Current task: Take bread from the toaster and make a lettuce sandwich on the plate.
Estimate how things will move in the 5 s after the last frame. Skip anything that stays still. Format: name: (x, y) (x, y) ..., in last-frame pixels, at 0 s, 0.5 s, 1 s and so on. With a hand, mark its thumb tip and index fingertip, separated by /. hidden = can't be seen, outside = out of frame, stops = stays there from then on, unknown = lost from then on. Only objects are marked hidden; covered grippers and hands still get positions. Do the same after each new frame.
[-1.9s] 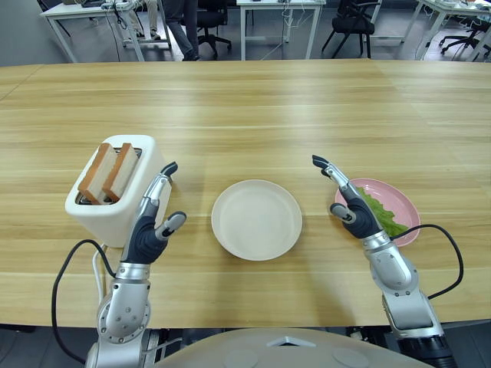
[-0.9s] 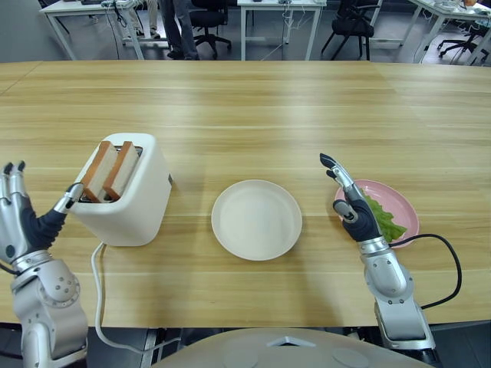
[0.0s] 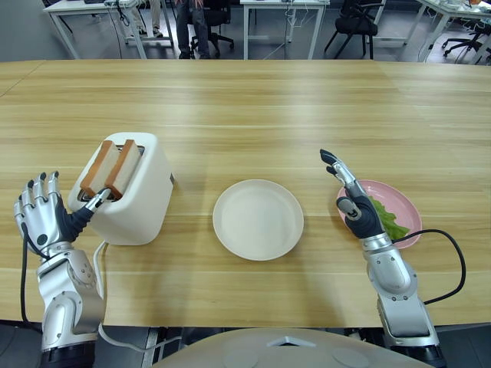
slice of white bread: (103, 177) (103, 177) (103, 177) (103, 177) (105, 175) (103, 171) (94, 147) (103, 108) (207, 139) (253, 195) (259, 217)
left robot hand: (108, 191)/(56, 173) (102, 186)/(48, 171) (99, 192)/(45, 177) (100, 192)/(47, 178) (110, 177)/(68, 161) (105, 174)/(81, 163) (90, 151)/(64, 144) (86, 117)/(56, 111) (189, 137)/(171, 124) (246, 182)/(239, 169) (255, 202)/(249, 190)
right robot hand: (339, 201)/(321, 155) (338, 201)/(320, 156) (337, 202)/(319, 156) (336, 202)/(317, 156) (335, 202)/(317, 156) (333, 204)/(315, 158) (322, 208)/(310, 163) (336, 212)/(333, 172) (369, 223)/(376, 187) (377, 230)/(385, 196) (390, 225)/(392, 201)

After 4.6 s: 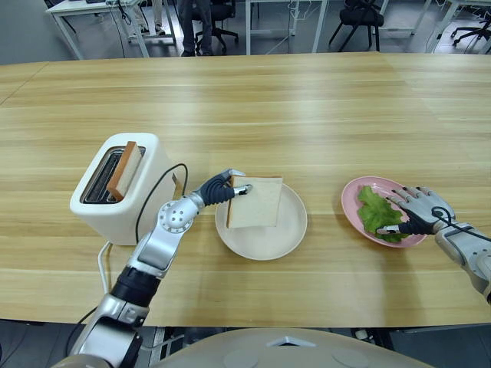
slice of white bread: (255, 202) (260, 221) (255, 220) stops
slice of white bread: (127, 173) (127, 173) (127, 173) (127, 173) (127, 173) (127, 173) (128, 171) (127, 163) (112, 124) (180, 125) (248, 186)
green lettuce leaf: (379, 215) (389, 211) (387, 206) (358, 177) (286, 193) (259, 209) (254, 211) stops
left robot hand: (250, 187)/(244, 176) (257, 206)/(250, 194) (262, 210)/(252, 190) (259, 193)/(243, 152) (166, 176)/(119, 132) (140, 191)/(93, 164) (143, 182)/(104, 164) (135, 169)/(110, 155) (109, 129)/(87, 115) (171, 125)/(155, 108) (242, 175)/(235, 161)
right robot hand: (377, 231)/(386, 198) (393, 224)/(394, 202) (397, 219)/(392, 203) (373, 188)/(368, 170) (304, 199)/(296, 183) (279, 210)/(270, 195) (266, 224)/(255, 188) (258, 231)/(248, 185) (258, 234)/(249, 185) (282, 230)/(273, 172) (308, 257)/(286, 184)

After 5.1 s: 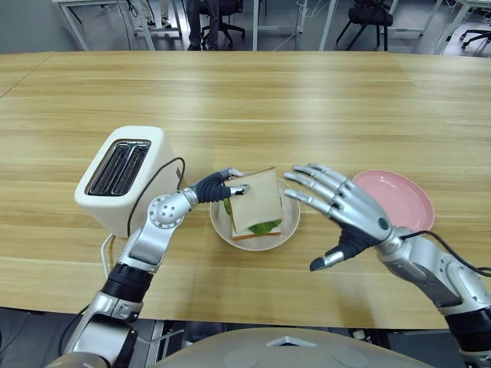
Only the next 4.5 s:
slice of white bread: (253, 218) (253, 218) (253, 218) (254, 219) (249, 219) (251, 219) (248, 215) (247, 196) (252, 179) (255, 169)
slice of white bread: (254, 200) (254, 205) (252, 209) (253, 211) (245, 209) (249, 209) (245, 206) (243, 188) (248, 172) (252, 162)
green lettuce leaf: (252, 212) (252, 212) (252, 212) (251, 214) (245, 215) (248, 215) (245, 211) (243, 193) (248, 176) (251, 166)
round beige plate: (255, 212) (255, 212) (255, 212) (255, 213) (250, 213) (252, 213) (248, 209) (245, 191) (251, 175) (254, 165)
left robot hand: (249, 188)/(242, 175) (250, 192)/(245, 181) (245, 196)/(236, 186) (245, 165)/(234, 140) (226, 137)/(211, 83) (224, 241)/(231, 224) (216, 291)/(225, 277) (229, 243)/(235, 230) (234, 233)/(235, 214) (237, 227)/(236, 205)
right robot hand: (311, 267)/(285, 192) (274, 288)/(248, 232) (258, 265)/(242, 222) (257, 257)/(244, 223) (249, 238)/(244, 218) (280, 257)/(269, 247) (278, 282)/(269, 271) (267, 251)/(259, 239) (268, 228)/(264, 217) (269, 214)/(267, 204)

